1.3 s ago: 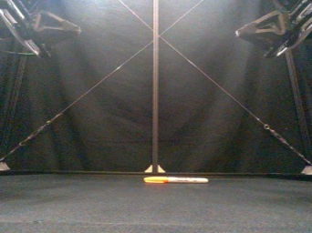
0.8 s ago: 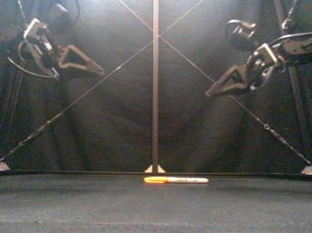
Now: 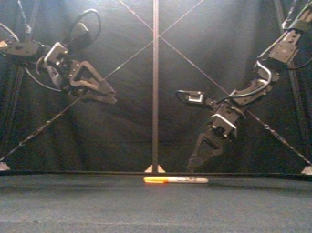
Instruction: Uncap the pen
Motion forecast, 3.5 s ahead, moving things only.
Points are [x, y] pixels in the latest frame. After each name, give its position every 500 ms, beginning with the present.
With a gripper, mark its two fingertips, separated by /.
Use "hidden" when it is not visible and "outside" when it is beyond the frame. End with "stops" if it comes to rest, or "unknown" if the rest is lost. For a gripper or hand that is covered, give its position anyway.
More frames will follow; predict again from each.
marker pen with orange cap: [176, 180] [175, 173] [168, 146] [155, 105] [147, 85] [140, 87] stops
robot's left gripper: [111, 94]/[107, 83] [112, 93]/[108, 82] [114, 91]/[112, 78] [118, 84]/[118, 70] [119, 83]/[119, 68] [121, 84]/[122, 69] [121, 84]/[122, 70] [120, 77]/[120, 70]
robot's right gripper: [186, 159]/[188, 160] [196, 175]/[197, 175] [184, 137]/[184, 139] [178, 94]/[178, 97] [167, 79]/[166, 82] [161, 81]/[161, 84] stops

